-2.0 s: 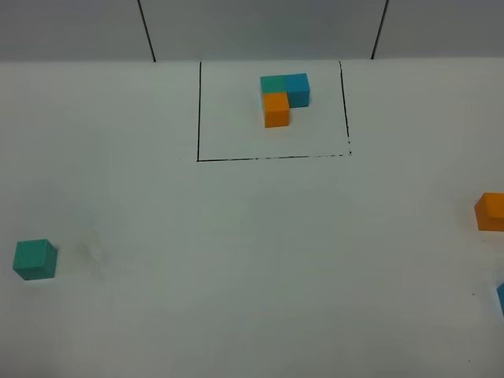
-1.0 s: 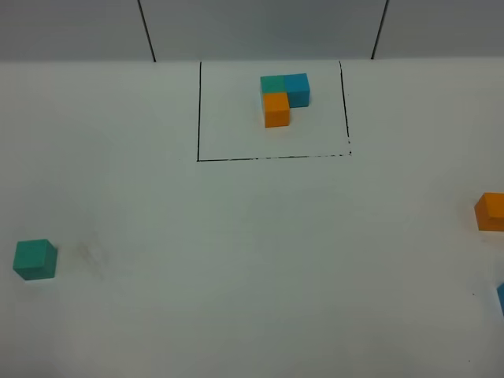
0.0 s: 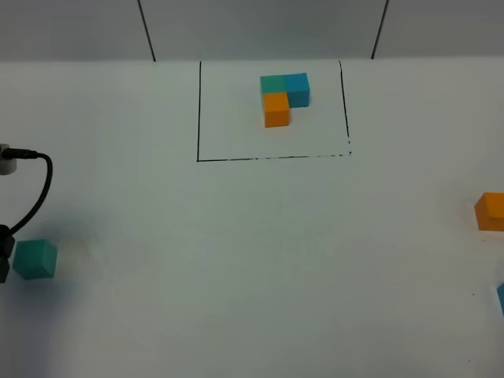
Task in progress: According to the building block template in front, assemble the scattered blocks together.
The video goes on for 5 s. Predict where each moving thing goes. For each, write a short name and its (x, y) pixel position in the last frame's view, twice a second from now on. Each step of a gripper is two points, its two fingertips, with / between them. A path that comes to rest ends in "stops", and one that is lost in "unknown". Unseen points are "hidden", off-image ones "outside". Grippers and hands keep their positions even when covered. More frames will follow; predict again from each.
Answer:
green cube: (35, 259) (35, 259) (35, 259) (44, 247) (56, 230) (102, 207) (207, 173) (254, 183) (255, 188) (259, 184) (260, 183)
left gripper: (2, 280)/(0, 280) (29, 264)/(0, 264) (49, 264)/(0, 264) (60, 256)/(16, 248) (68, 245)/(37, 224) (110, 226)/(90, 197) (210, 196)/(200, 164) (253, 207)/(251, 171) (251, 212)/(253, 175) (254, 209)/(257, 172) (256, 210)/(259, 168)

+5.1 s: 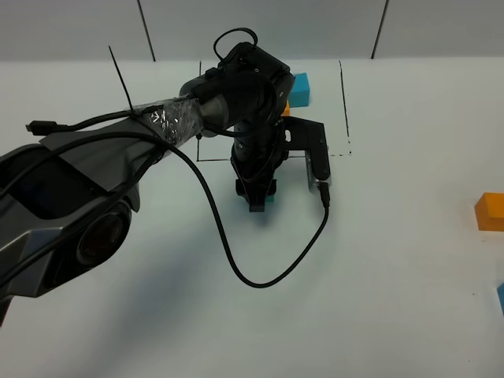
left gripper: (257, 210)/(259, 168) (260, 186)/(257, 140) (180, 117)/(128, 87) outside outside outside outside outside outside outside outside

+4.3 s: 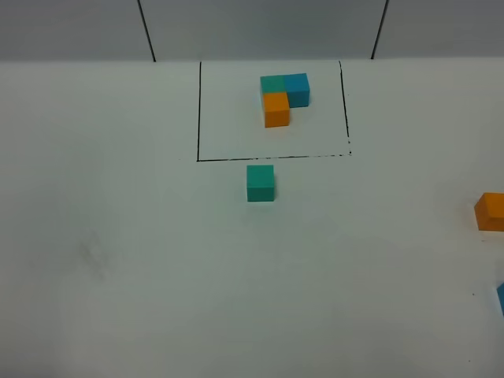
orange cube: (494, 212) (494, 212) (494, 212) (494, 212) (494, 212) (494, 212) (494, 212) (496, 212) (472, 213) (368, 223) (289, 225)
right gripper: outside outside outside outside outside outside (469, 218)/(502, 216) (479, 224)/(502, 221) (459, 230)/(487, 228) (352, 243)/(390, 241) (272, 244)/(308, 243)

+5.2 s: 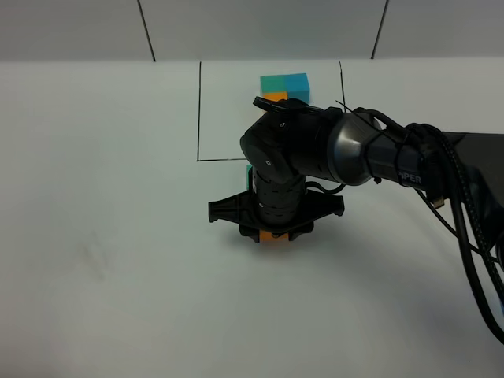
orange cube: (274, 221) (270, 219) (266, 216) (265, 213) (265, 211) (265, 209) (265, 208) (264, 208) (262, 206) stops
right gripper: (257, 240)/(291, 239) (253, 237)/(287, 236) (249, 235)/(283, 233) (248, 232)/(281, 229) (248, 230)/(282, 227) (249, 228)/(282, 225) (249, 227)/(282, 224) (246, 226)/(281, 224) (235, 222)/(283, 221) (245, 206)/(303, 204) (325, 201)/(388, 199)

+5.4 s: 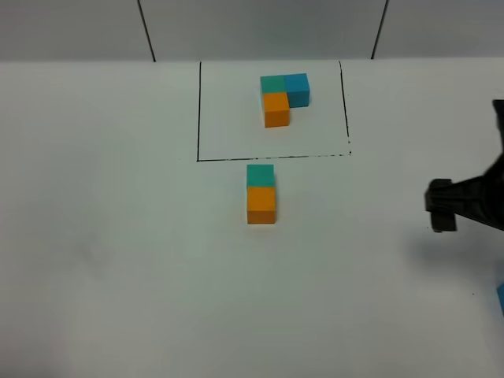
blue cube: (502, 300) (502, 300) (502, 300) (502, 300) (502, 300) hidden (459, 218) (365, 174) (337, 177) (318, 181) (307, 181)
right gripper: (441, 231)/(502, 231) (488, 289)/(502, 289) (497, 298)/(502, 298) (494, 302)/(502, 302) (499, 306)/(502, 305) (496, 294)/(500, 282) (461, 240)/(465, 202) (378, 193)/(373, 159) (350, 197)/(346, 163) (329, 203)/(325, 168) (318, 206)/(315, 169)

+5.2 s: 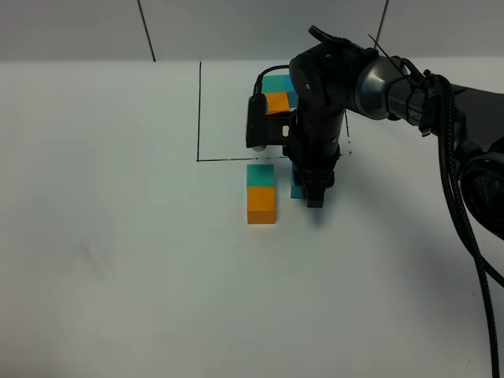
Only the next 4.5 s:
blue cube: (304, 180) (295, 181) (290, 183) stops
right gripper: (315, 206)/(313, 169) (306, 208)/(304, 170) (302, 210)/(300, 172) (300, 211)/(297, 173) (300, 211)/(297, 173) (301, 209)/(298, 171) (304, 199)/(306, 158) (306, 194)/(310, 150) outside outside

